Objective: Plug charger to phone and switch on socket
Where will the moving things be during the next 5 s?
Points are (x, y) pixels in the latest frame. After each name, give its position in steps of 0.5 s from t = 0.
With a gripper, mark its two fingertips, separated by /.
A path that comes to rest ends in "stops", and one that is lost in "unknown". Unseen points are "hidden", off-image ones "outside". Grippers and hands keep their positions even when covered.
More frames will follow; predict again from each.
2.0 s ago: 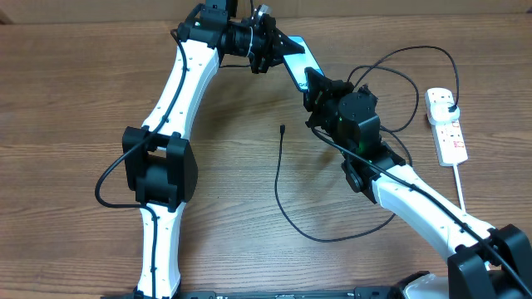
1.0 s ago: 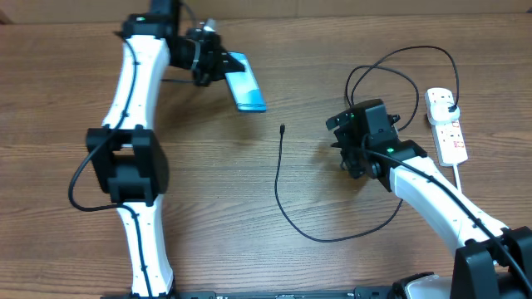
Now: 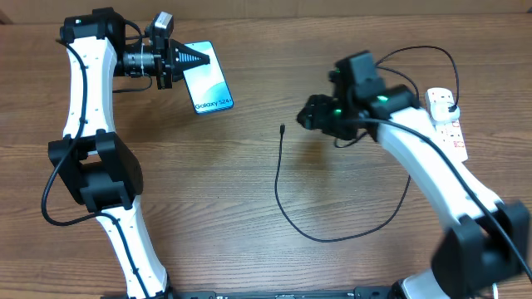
blue Galaxy smartphone: (208, 77) (208, 77) (208, 78) (208, 78) (207, 81) (214, 90) (230, 87) (245, 85) (250, 86) stops
robot's left gripper: (208, 60)/(208, 60) (208, 60)/(208, 60) (208, 61)/(208, 61) (208, 61)/(208, 61) (208, 63)/(208, 63) (219, 72)/(219, 72) (254, 73)/(254, 73) (254, 65)/(254, 65) (256, 65)/(256, 65) (260, 67)/(260, 67) (260, 67)/(260, 67)
robot's right gripper: (298, 121)/(320, 126) (276, 137)/(289, 140) (272, 133)/(279, 136) (276, 136)/(276, 136) (275, 123)/(275, 123) (300, 113)/(300, 113) (297, 152)/(297, 152) (269, 159)/(269, 159) (261, 155)/(261, 155) (259, 151)/(259, 151) (258, 148)/(258, 148)

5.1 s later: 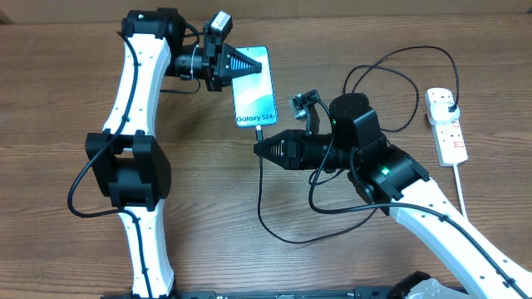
robot's right gripper: (258, 149)/(258, 149) (258, 149)/(258, 149) (259, 147)/(259, 147) (259, 146)/(259, 146) (262, 144)/(262, 144) (264, 142)/(264, 142) (262, 139)/(262, 139) stops

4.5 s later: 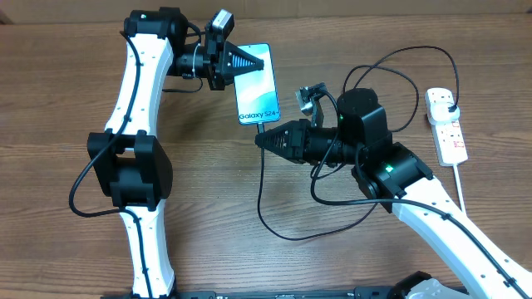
blue Galaxy smartphone: (256, 84) (257, 84) (258, 86) (238, 103) (230, 124) (232, 136) (230, 138) (229, 140) (230, 142) (233, 144) (235, 147)
black charger cable: (363, 139) (363, 139) (363, 139) (359, 143) (356, 149) (357, 152) stops
robot's left gripper: (263, 65)/(263, 65) (264, 65)/(264, 65) (265, 67)/(265, 67) (242, 89)/(242, 89) (237, 113)/(237, 113) (236, 124)/(236, 124) (235, 127)/(235, 127) (232, 129)/(232, 129) (236, 131)/(236, 131) (236, 134)/(240, 133) (232, 137)/(242, 133)
robot's right gripper: (261, 138)/(261, 138) (262, 138)/(262, 138) (269, 130)/(271, 131) (276, 138)/(288, 143) (286, 153)/(303, 159) (287, 156)/(305, 161) stops

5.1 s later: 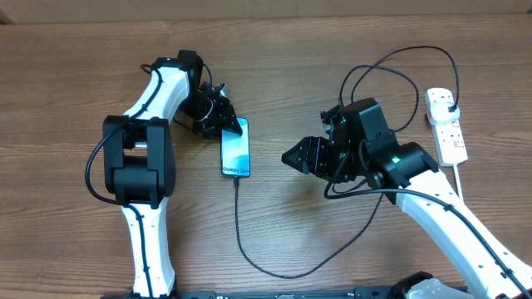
robot's left gripper: (230, 137)/(241, 133) (223, 138)/(235, 134) (202, 122)/(214, 119) (162, 72)/(195, 69) (149, 83)/(198, 79) stops
robot's right gripper: (286, 160)/(304, 165) (286, 160)/(304, 165) (289, 162)/(308, 166) (300, 154)/(322, 158) (343, 111)/(364, 119) (404, 104)/(423, 119) (464, 108)/(476, 125) (527, 121)/(528, 126) (527, 120)/(527, 120) (488, 114)/(488, 114) (467, 115)/(467, 115)

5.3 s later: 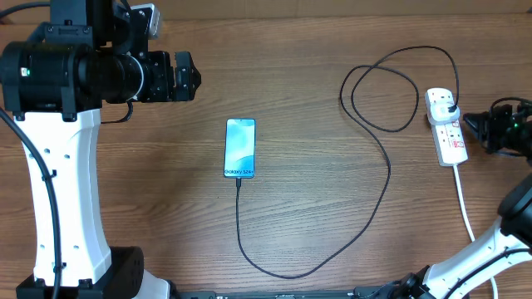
robot's right gripper: (466, 118)/(466, 118) (459, 121)/(459, 121) (458, 122)/(458, 122) (457, 123)/(457, 123) (457, 123)/(457, 123) (457, 124)/(457, 124) (457, 124)/(457, 124) (455, 125)/(455, 125) (454, 124)/(454, 124) (491, 129)/(491, 129) (502, 90)/(502, 90)

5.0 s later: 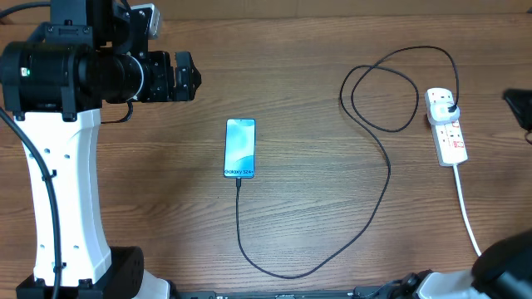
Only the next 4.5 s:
robot's right gripper: (505, 92)/(505, 92) (434, 97)/(434, 97) (438, 127)/(438, 127) (444, 164)/(469, 173) (426, 177)/(475, 197) (428, 173)/(480, 189) (414, 158)/(463, 168) (384, 157)/(430, 152) (378, 160)/(422, 153) (372, 168)/(414, 161)

